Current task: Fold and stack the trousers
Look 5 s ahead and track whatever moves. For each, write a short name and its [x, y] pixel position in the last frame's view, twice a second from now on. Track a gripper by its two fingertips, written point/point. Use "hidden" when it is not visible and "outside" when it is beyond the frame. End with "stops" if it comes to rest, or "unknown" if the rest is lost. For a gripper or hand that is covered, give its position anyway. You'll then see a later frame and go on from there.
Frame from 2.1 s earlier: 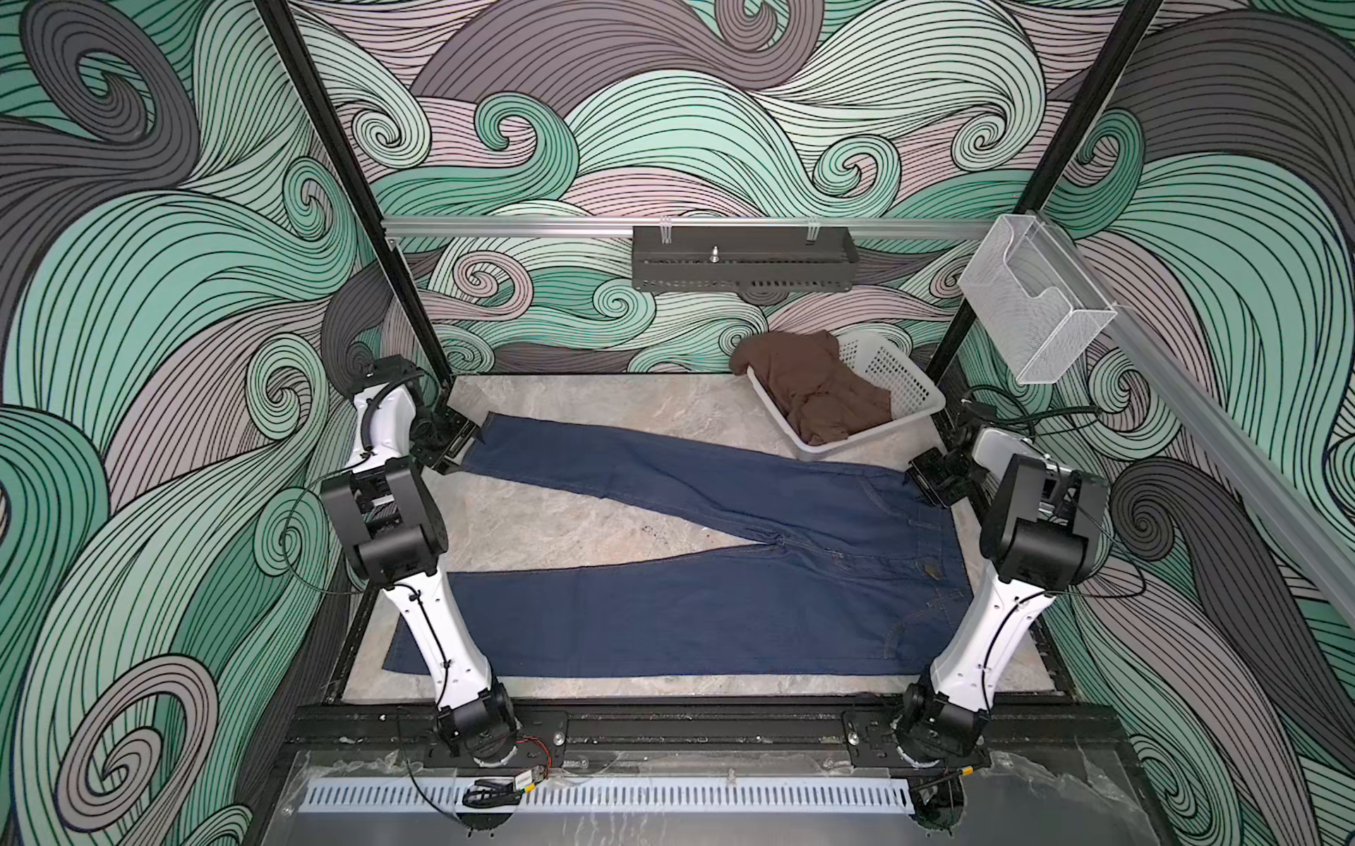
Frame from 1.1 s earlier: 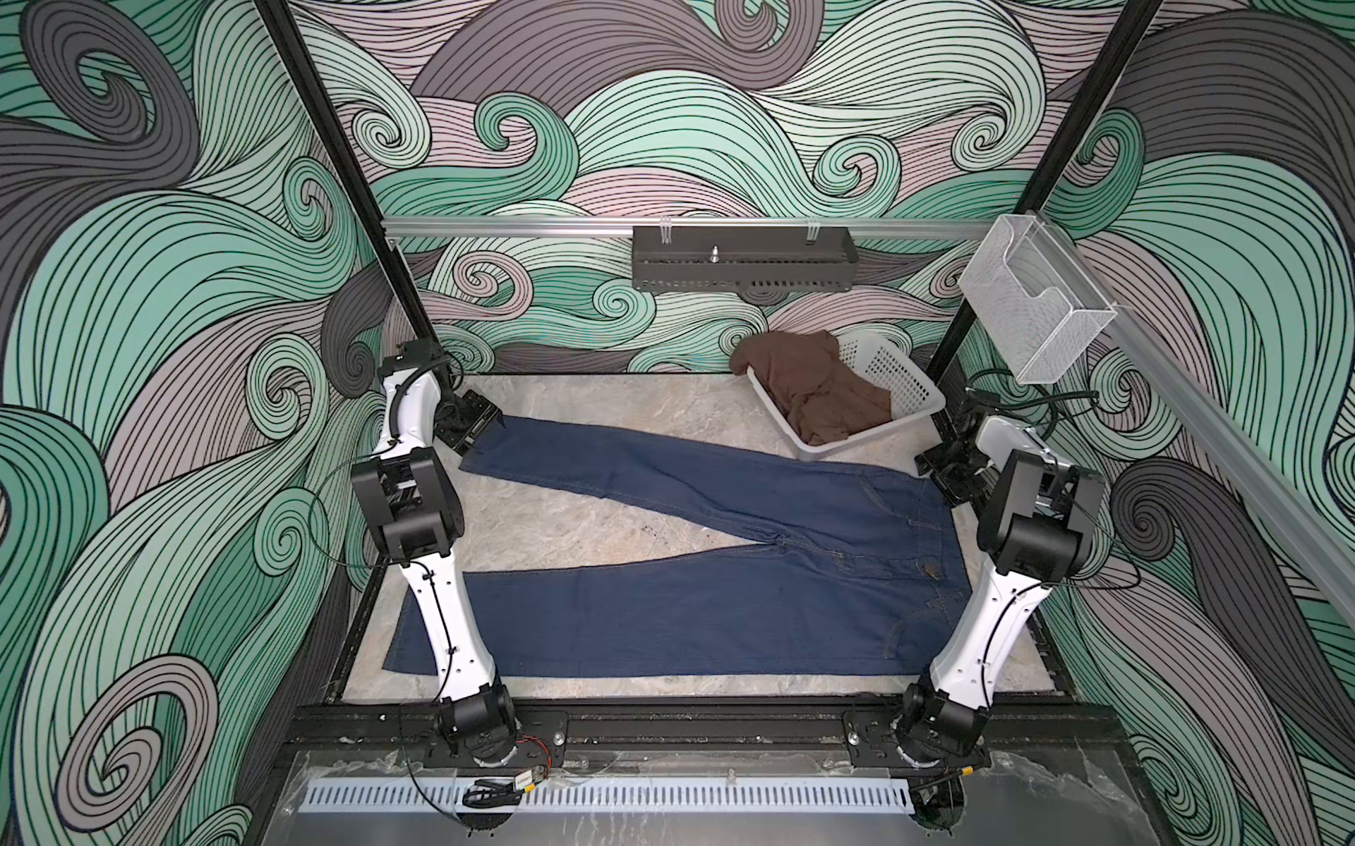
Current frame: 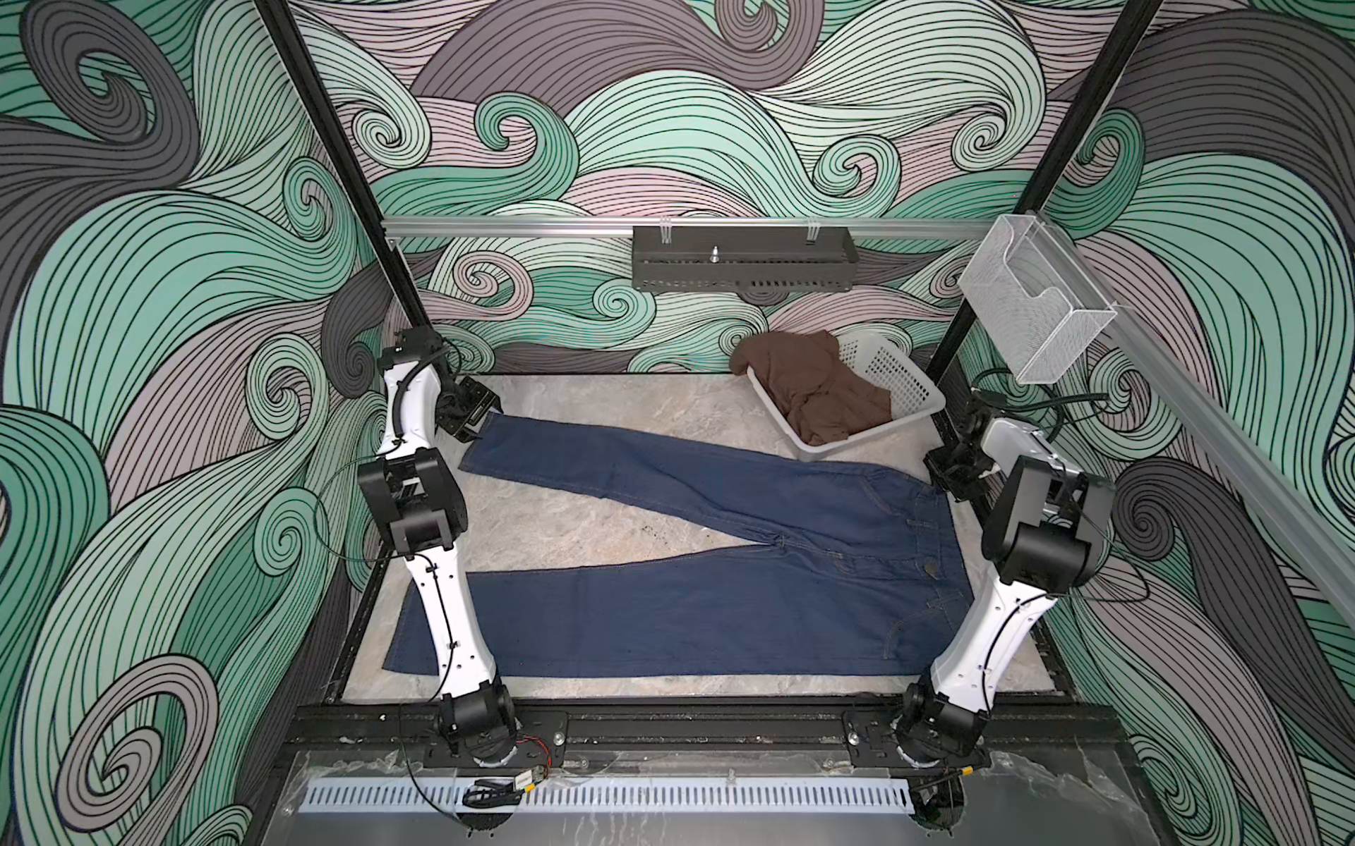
robot's left gripper: [484, 435]/[503, 411] [509, 448]/[522, 431] [511, 464]/[521, 453] [465, 520]/[481, 505] [445, 450]/[469, 426] [443, 488]/[478, 457] [448, 490]/[478, 459] [457, 487]/[472, 472] [460, 478]/[460, 478] [441, 423]/[442, 422] [449, 402]/[449, 402]
robot's right gripper: [937, 488]/[938, 489] [929, 510]/[930, 511] [937, 532]/[938, 533] [958, 544]/[958, 545] [957, 544]/[957, 545] [957, 540]/[958, 541] [953, 540]/[953, 541] [950, 539]/[951, 540] [952, 534]/[953, 535] [976, 491]/[976, 492] [969, 440]/[970, 441]

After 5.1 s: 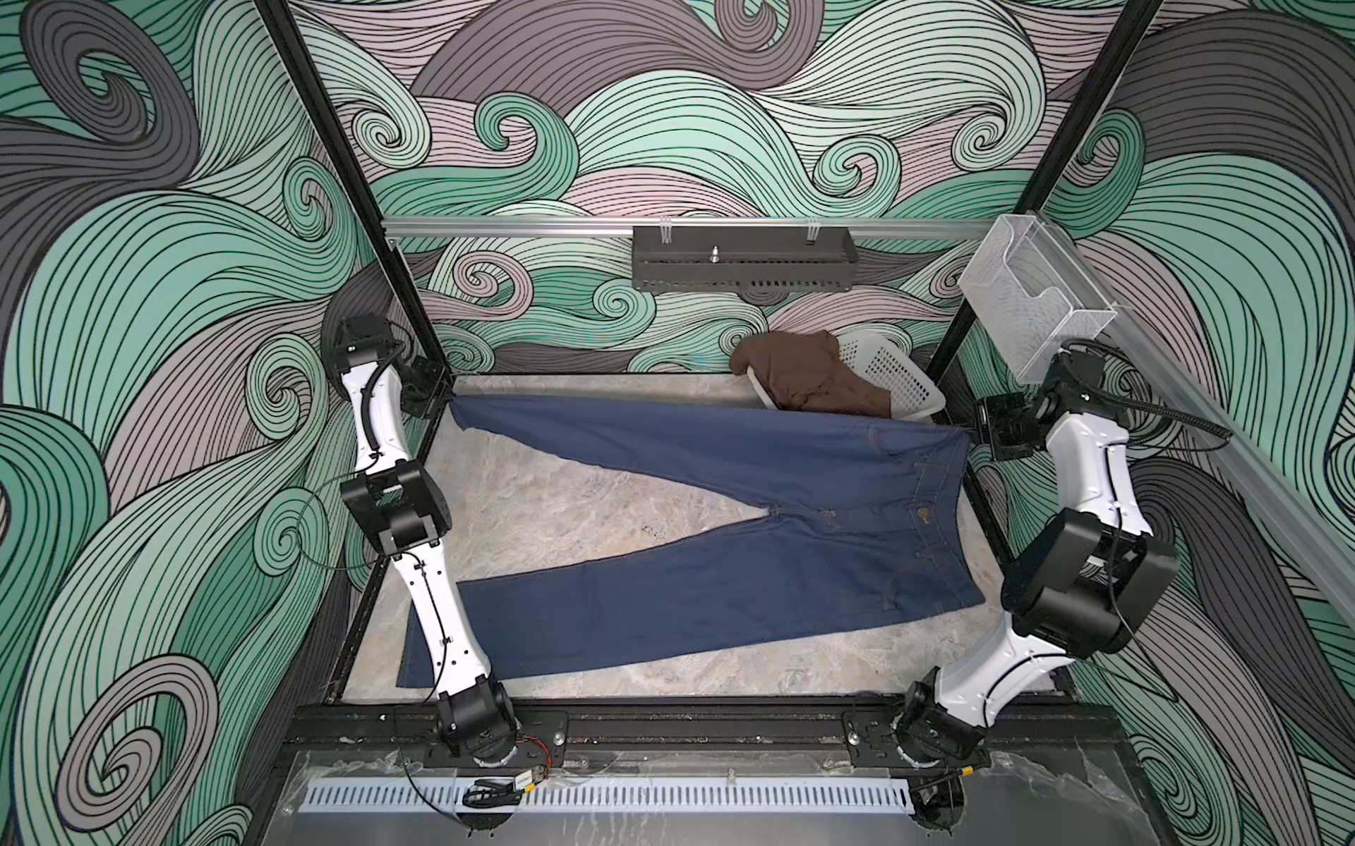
blue jeans: [733, 539] [722, 526] [710, 552] [706, 569] [715, 576] [730, 578] [737, 580] [737, 580] [737, 580] [736, 576] [737, 558]
robot's left gripper: [450, 396]/[450, 395] [456, 399]/[456, 398] [444, 482]/[444, 481] [437, 531]/[437, 530] [443, 583]/[444, 582] [442, 602]/[442, 601] [439, 612]/[442, 601] [426, 602]/[435, 560] [471, 598]/[480, 568] [497, 601]/[500, 594] [502, 548]/[505, 543]
robot's right gripper: [970, 427]/[971, 428] [974, 427]/[974, 428] [990, 471]/[990, 472] [1002, 508]/[1003, 509] [1012, 539]/[1012, 540] [1017, 565]/[1018, 566] [1021, 566]/[1028, 583] [1013, 539]/[1032, 585] [895, 546]/[910, 572] [886, 562]/[891, 570] [883, 561]/[888, 570]

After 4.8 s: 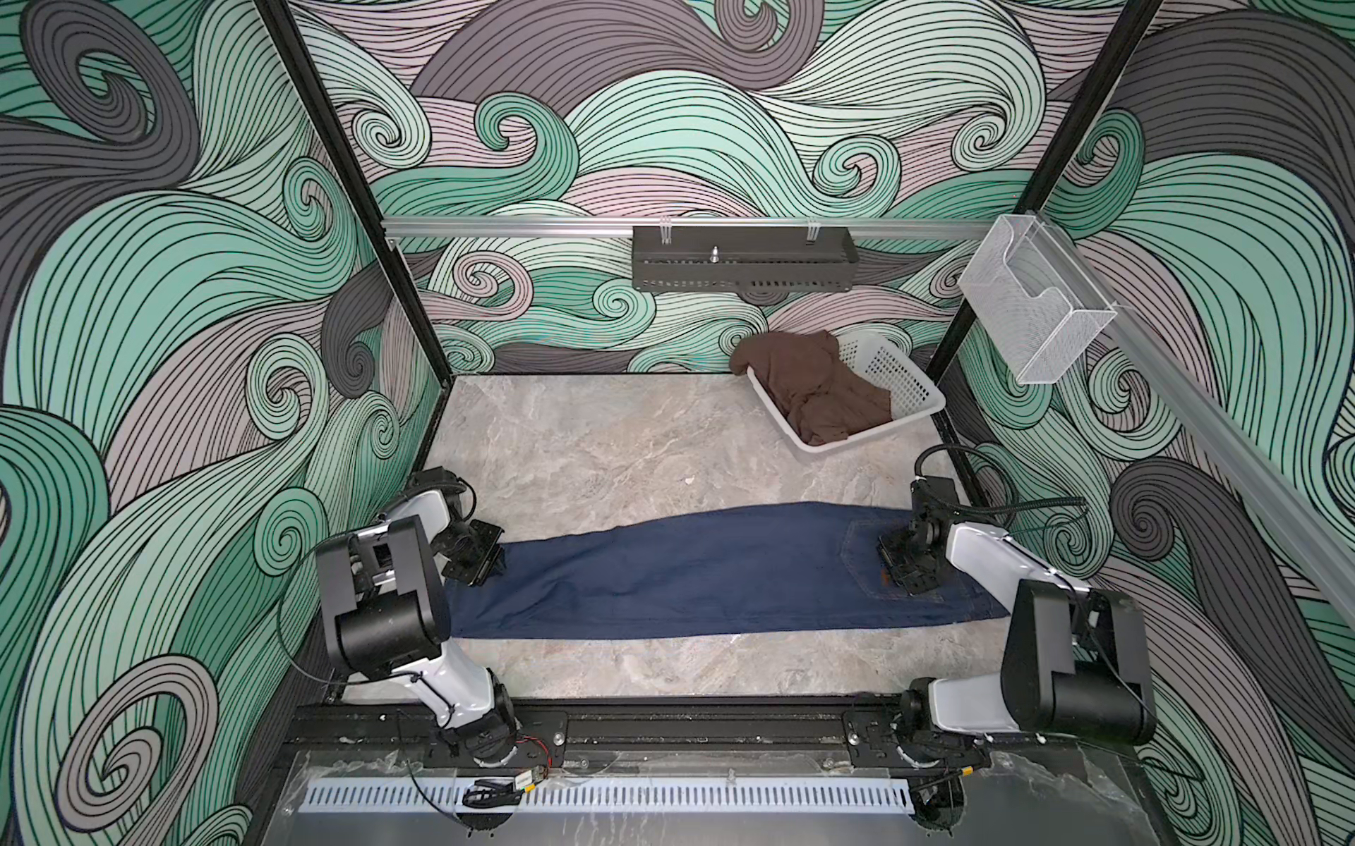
blue jeans: [735, 571] [733, 551] [727, 538] [728, 531] stops
robot's left gripper: [500, 573]/[503, 569] [503, 494]/[505, 490] [500, 508]/[509, 495] [506, 565]/[512, 557] [501, 496]/[507, 489] [485, 488]/[504, 462] [498, 536]/[504, 510] [498, 524]/[500, 511] [496, 514]/[496, 513] [488, 485]/[488, 484] [490, 486]/[490, 485]
robot's right gripper: [885, 567]/[890, 575] [881, 538]/[885, 547] [883, 524]/[888, 540] [902, 536]/[908, 554] [905, 542]/[911, 561] [910, 536]/[918, 564] [896, 528]/[906, 555] [888, 532]/[899, 558] [884, 530]/[896, 562] [877, 551]/[890, 592] [878, 567]/[887, 595]

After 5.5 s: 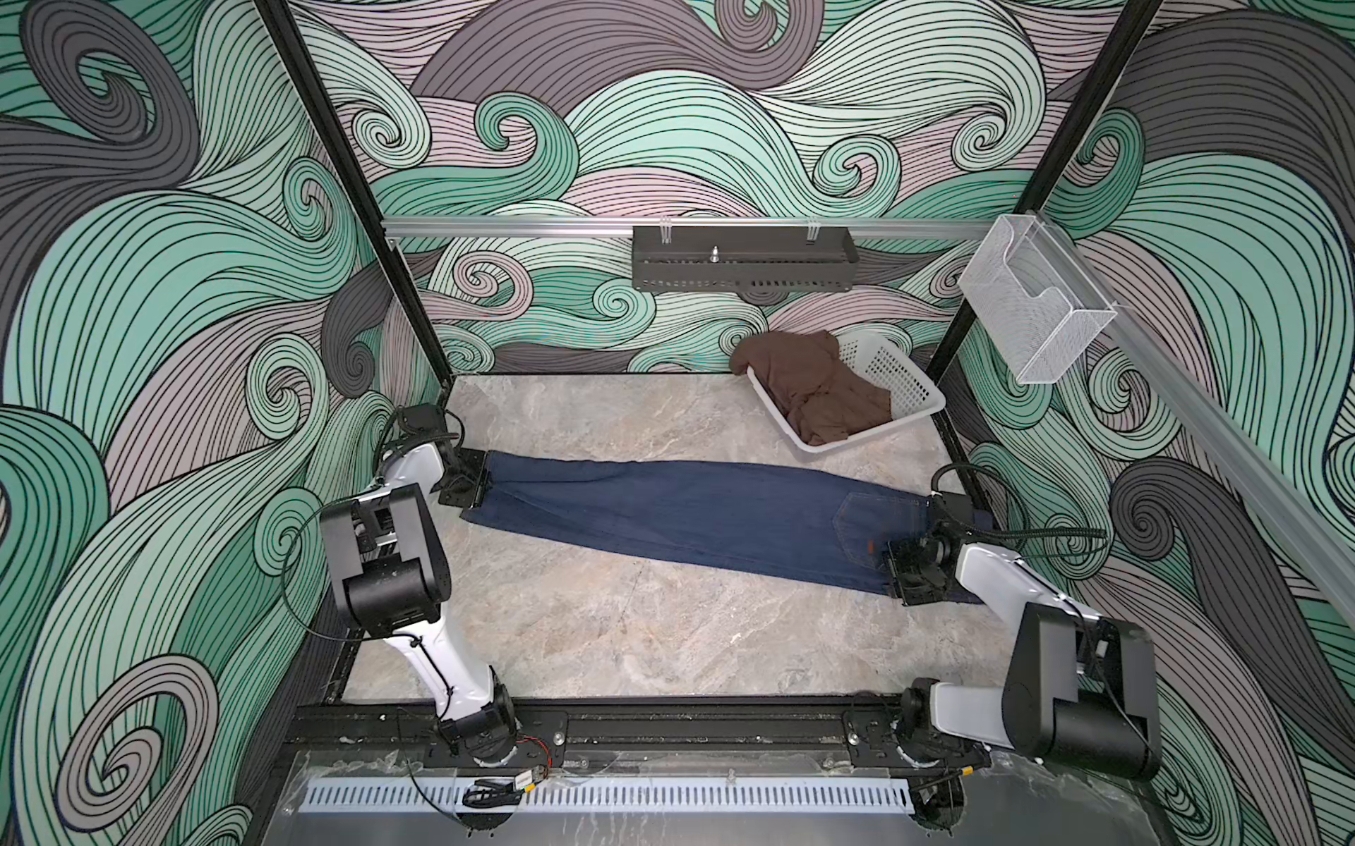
robot's left gripper: [490, 486]/[490, 485] [484, 432]/[484, 431] [487, 517]/[487, 516] [478, 472]/[478, 472] [487, 528]/[487, 527] [477, 498]/[477, 497] [473, 536]/[479, 513] [438, 483]/[456, 452] [445, 494]/[467, 463] [461, 496]/[483, 469] [483, 520]/[507, 497]
robot's right gripper: [880, 568]/[884, 585] [895, 527]/[895, 528] [887, 590]/[887, 591] [894, 554]/[895, 556] [891, 604]/[891, 605] [899, 573]/[899, 575] [892, 589]/[902, 616] [890, 546]/[913, 582] [831, 558]/[855, 578] [871, 544]/[896, 563] [877, 533]/[903, 552]

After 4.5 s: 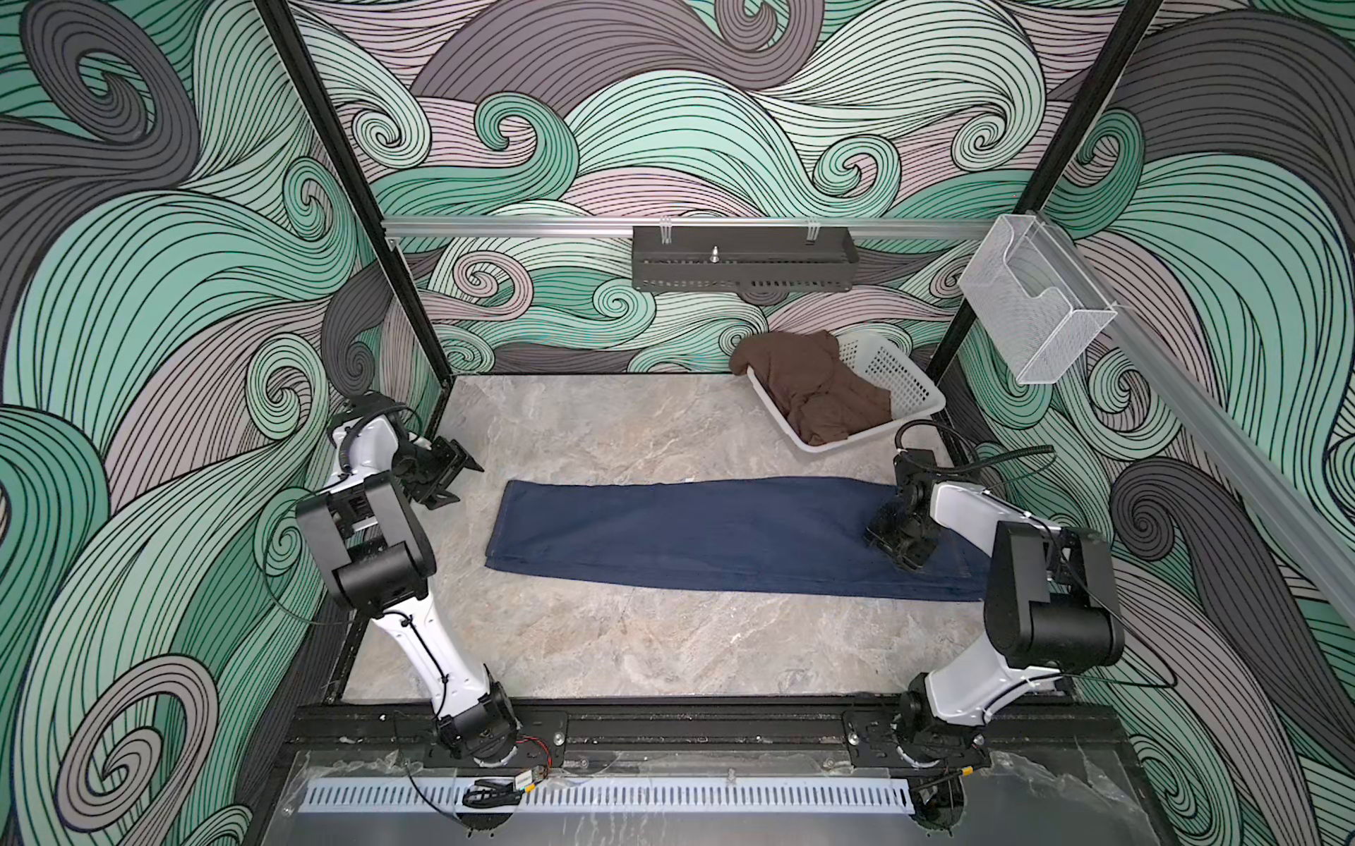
blue jeans: [747, 535] [752, 537] [752, 537] [755, 537] [756, 537] [703, 533] [665, 529] [686, 529] [705, 530] [719, 531] [725, 531]
robot's left gripper: [461, 496]/[483, 469] [483, 520]/[507, 497] [498, 533]/[523, 515] [516, 539]/[528, 531] [522, 535]/[523, 534] [449, 506]/[451, 506] [415, 487]/[416, 486] [516, 482]/[517, 482] [593, 485]/[594, 485] [650, 490]/[651, 489] [673, 501]/[674, 500]

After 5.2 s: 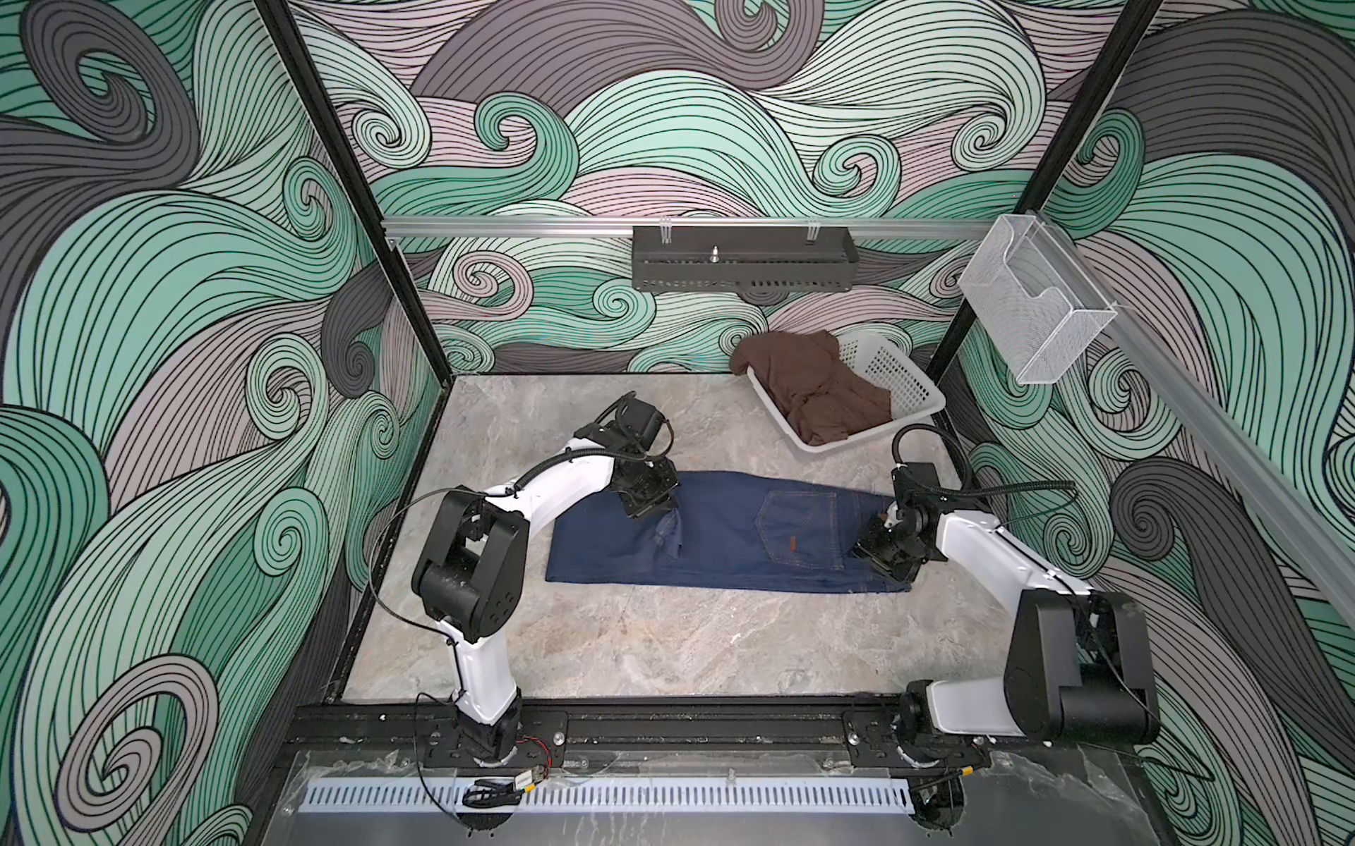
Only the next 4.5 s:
robot's left gripper: [676, 506]/[676, 506] [683, 510]/[704, 497] [583, 448]/[613, 432] [538, 523]/[569, 510] [542, 545]/[569, 534] [545, 553]/[572, 542] [555, 554]/[579, 546] [559, 556]/[579, 549] [556, 555]/[582, 547] [557, 533]/[581, 526]
robot's right gripper: [849, 554]/[870, 569] [849, 551]/[871, 567] [822, 537]/[849, 553] [827, 546]/[855, 561] [833, 546]/[861, 561] [836, 549]/[864, 565] stops

